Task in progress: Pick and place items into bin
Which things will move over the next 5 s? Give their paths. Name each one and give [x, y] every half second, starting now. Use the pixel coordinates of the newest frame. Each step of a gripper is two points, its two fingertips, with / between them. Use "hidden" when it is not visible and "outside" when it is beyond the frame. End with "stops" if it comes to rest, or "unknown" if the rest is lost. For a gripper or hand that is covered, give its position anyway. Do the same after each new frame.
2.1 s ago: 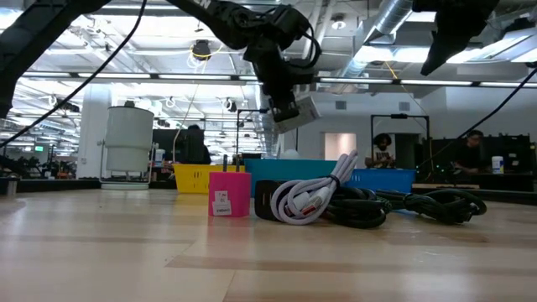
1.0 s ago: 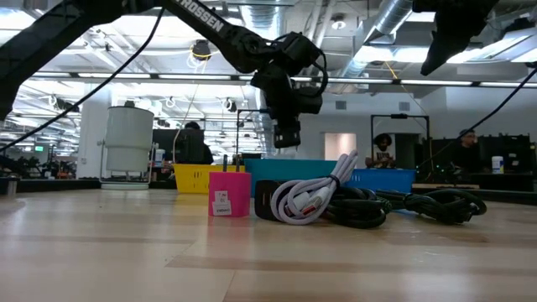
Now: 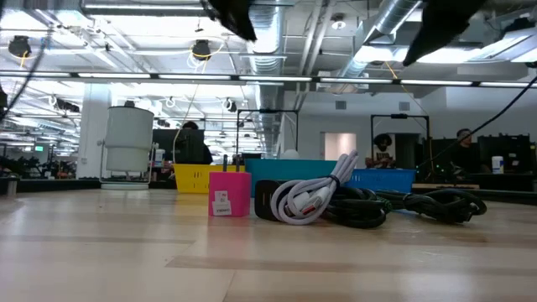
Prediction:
thin black cable bundle: [431, 205] [431, 205] [431, 205] [431, 205] [431, 205] [429, 200] [414, 173] [386, 123] [379, 133] [372, 143] [363, 152]
robot's left gripper: [249, 40]/[254, 41] outside [169, 2]/outside [156, 7]/outside [155, 9]/outside [151, 4]/outside [151, 4]/outside [151, 5]/outside [151, 3]/outside stops
robot's right gripper: [405, 63]/[405, 65] [401, 90]/[406, 96] [400, 110]/[407, 119] [397, 143]/[411, 158] [395, 172]/[417, 186] [405, 218]/[429, 224] [383, 159]/[384, 160] [374, 113]/[375, 113] [376, 112]/[377, 111] [361, 137]/[362, 136] [358, 149]/[360, 148]

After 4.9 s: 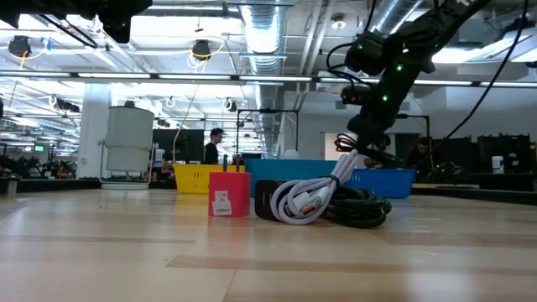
thin black cable bundle: [367, 151] [354, 155] hidden hidden hidden hidden hidden hidden hidden hidden hidden
green cable bundle: [346, 202] [346, 202] [346, 202] [346, 202] [346, 202] [346, 202] [355, 202] [365, 169] [364, 101] [371, 91] [383, 116]
robot's left gripper: [152, 0]/outside [152, 1]/outside [152, 1]/outside [152, 2]/outside [151, 11]/outside [150, 18]/[140, 4] [148, 22]/[139, 7] [148, 23]/[138, 8] [150, 28]/[140, 13] stops
robot's right gripper: [359, 149]/[360, 148] [354, 143]/[358, 139] [358, 142]/[362, 137] [328, 102]/[336, 108] [309, 140]/[325, 147] [302, 177]/[321, 181] [321, 207]/[338, 204] [332, 186]/[334, 185] [339, 75]/[340, 75] [356, 73]/[356, 73] [372, 101]/[372, 101]

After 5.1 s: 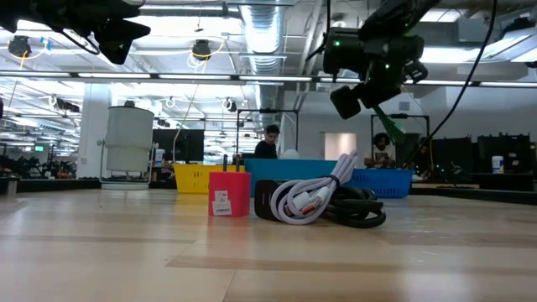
green cable bundle: [385, 120] [384, 136] [384, 147] [372, 159] [364, 165] stops
white USB cable bundle: [315, 192] [315, 192] [315, 192] [315, 192] [315, 192] [315, 192] [315, 192] [315, 192] [317, 178] [320, 154] [330, 119]
robot's right gripper: [373, 104]/[374, 103] [375, 115]/[376, 115] [373, 126]/[374, 125] [368, 129]/[375, 126] [356, 126]/[367, 120] [326, 112]/[335, 108] [327, 101]/[325, 104] [350, 116]/[342, 116] [359, 148]/[343, 143] [359, 173]/[346, 167] [371, 112]/[370, 111]

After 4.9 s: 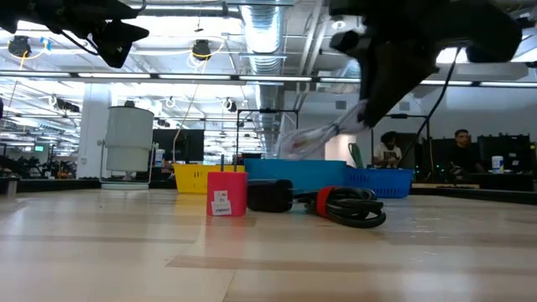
white USB cable bundle: [323, 134] [350, 90] [368, 138] hidden hidden hidden hidden hidden hidden hidden hidden
black cable with red strap: [342, 206] [342, 206] [342, 206] [342, 206] [342, 206] [342, 206] [334, 207] [368, 198] [394, 144] [385, 129] [372, 155]
robot's left gripper: [148, 32]/[139, 16] [148, 32]/[139, 16] [148, 32]/[138, 16] [147, 34]/[137, 18] [149, 29]/[139, 13] [148, 17]/[137, 0] [149, 11]/outside [150, 6]/outside [150, 9]/outside stops
robot's right gripper: [364, 124]/[363, 124] [372, 83]/[372, 83] [386, 127]/[386, 126] [385, 140]/[382, 133] [337, 125]/[349, 126] [340, 172]/[369, 178] [320, 207]/[357, 216] [373, 209]/[381, 210] [401, 135]/[403, 135] [385, 120]/[386, 119] [377, 153]/[378, 152]

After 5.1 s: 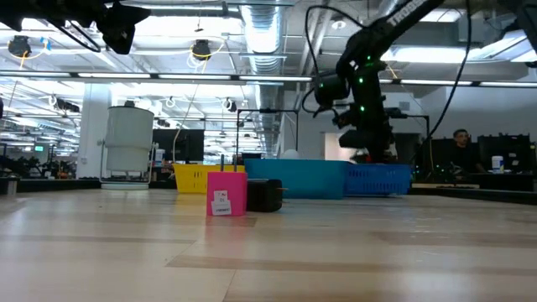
pink wall charger: [227, 193] [227, 193] [227, 193] [227, 193] [227, 193] [227, 193] [227, 193] [227, 193] [238, 193] [252, 193] [267, 194]
robot's left gripper: [150, 11]/outside [150, 10]/outside [155, 28]/[147, 14] [173, 24]/[167, 9] [183, 56]/[175, 42] [155, 93]/[149, 82] [176, 136]/[171, 127] [197, 187]/[186, 181] [218, 203]/[213, 203] [235, 210]/[232, 213] [254, 209]/[253, 212]
robot's right gripper: [378, 159]/[379, 158] [364, 154]/[368, 149] [362, 115]/[362, 110] [359, 26]/[357, 31] [394, 61]/[393, 63] [401, 50]/[398, 54] [414, 38]/[408, 46] [444, 11]/[430, 27] outside/[443, 18] stops

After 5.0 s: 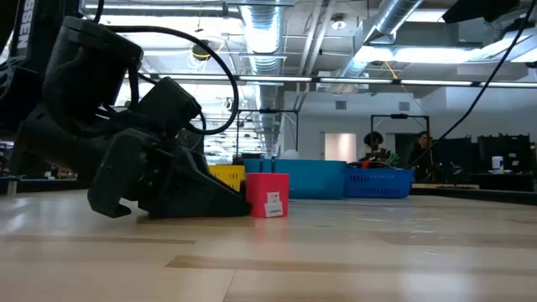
pink wall charger: [267, 194] [274, 194] [278, 194] [283, 195] [290, 195] [297, 195] [293, 135] [258, 79] [220, 93] [206, 124] [204, 153]
robot's left gripper: [254, 209]/[253, 212] [264, 208]/[265, 208] [267, 209]/[266, 210] [275, 206]/[274, 206] [296, 208]/[301, 212] [302, 208]/[309, 211] [318, 171]/[323, 164] [253, 84]/[262, 81] [220, 97]/[227, 97] [204, 130]/[211, 131] [204, 132]/[212, 134]
robot's right gripper: outside/[446, 19] [466, 3]/[446, 22] [466, 2]/[446, 22] [470, 2]/[448, 22] [480, 1]/[455, 23] [481, 1]/[455, 23] [481, 1]/[455, 24] [481, 5]/[456, 26] stops

